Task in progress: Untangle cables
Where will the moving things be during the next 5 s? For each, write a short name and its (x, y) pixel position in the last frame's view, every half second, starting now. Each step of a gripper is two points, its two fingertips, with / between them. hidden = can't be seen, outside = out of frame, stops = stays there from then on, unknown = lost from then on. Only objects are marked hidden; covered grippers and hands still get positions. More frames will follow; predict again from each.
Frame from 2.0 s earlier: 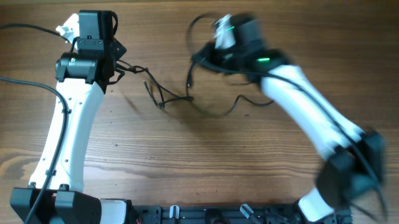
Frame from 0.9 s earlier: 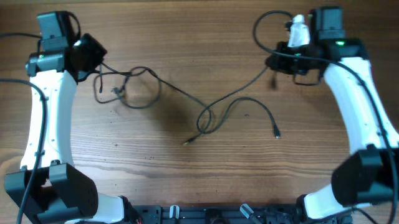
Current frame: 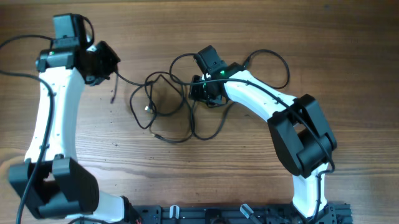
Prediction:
long black cable: (238, 98) (240, 96) (240, 51) (294, 59) (349, 67) (381, 71) stops
black USB cable: (170, 108) (175, 105) (175, 96) (178, 97) (181, 98) (185, 97) (190, 89) (194, 67) (187, 60) (214, 65) (267, 63)
thin black USB cable: (141, 97) (147, 98) (147, 100) (152, 100) (157, 101) (162, 95) (166, 77) (169, 45) (160, 43) (158, 52) (161, 63)
robot's left gripper: (116, 65)/(116, 65) (136, 75)/(136, 75) (138, 77)/(138, 77) (136, 79)/(136, 79) (136, 52)/(137, 52) (148, 55)/(148, 55) (165, 20)/(165, 20) outside outside outside (60, 68)/(60, 67)
robot's right gripper: (190, 95)/(199, 97) (191, 87)/(191, 87) outside outside outside (389, 22)/outside outside/(310, 2) (210, 34)/(238, 33) (194, 43)/(214, 31) (201, 54)/(202, 53) outside

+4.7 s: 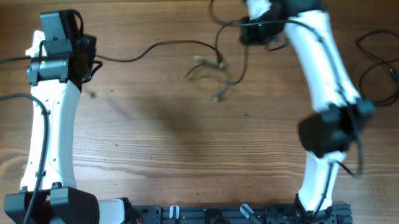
black USB cable: (228, 67) (294, 60) (307, 66) (265, 89) (240, 106) (222, 120) (217, 125) (221, 116) (233, 91) (340, 74) (375, 63)
thin black USB cable: (159, 56) (163, 67) (145, 74) (167, 81) (171, 93) (169, 106) (160, 115) stops
robot's left gripper: (84, 51)/(84, 51) (62, 69)/(62, 69) (38, 75)/(38, 75) (96, 58)/(96, 58) (130, 61)/(142, 54) (123, 61)/(139, 52) stops
robot's right gripper: (244, 38)/(244, 38) outside outside outside (256, 53)/(259, 54) (233, 67)/(249, 65) (224, 115)/(237, 115) (226, 125)/(232, 125) (237, 59)/(237, 59) outside outside

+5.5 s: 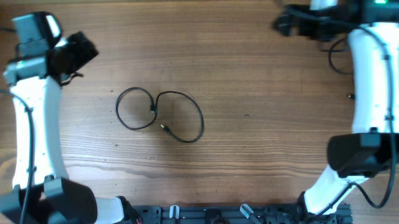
thin black USB cable: (160, 114) (160, 114) (237, 74) (335, 23) (350, 21) (354, 19) stops
robot's left gripper: (78, 60)/(96, 45) (66, 73)/(82, 58) (71, 73)/(88, 55) (151, 59)/(173, 51) (170, 66)/(199, 59) (168, 65)/(198, 58) (168, 65)/(197, 58) (168, 65)/(197, 59) (168, 65)/(197, 58) (164, 68)/(194, 61) (114, 70)/(146, 70)
robot's right gripper: (271, 27)/(298, 31) (156, 89)/(172, 90) (170, 81)/(170, 81) outside outside/(371, 16) (300, 41)/(335, 53) (305, 54)/(343, 55) (298, 107)/(331, 106) (290, 113)/(321, 114) stops

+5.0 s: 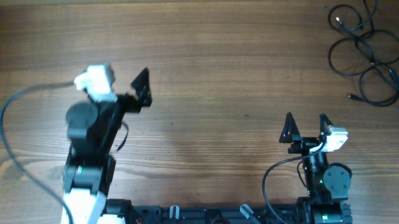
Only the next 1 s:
robot's left gripper: (114, 70)/(146, 70) (112, 116)/(146, 121) (107, 117)/(141, 120)

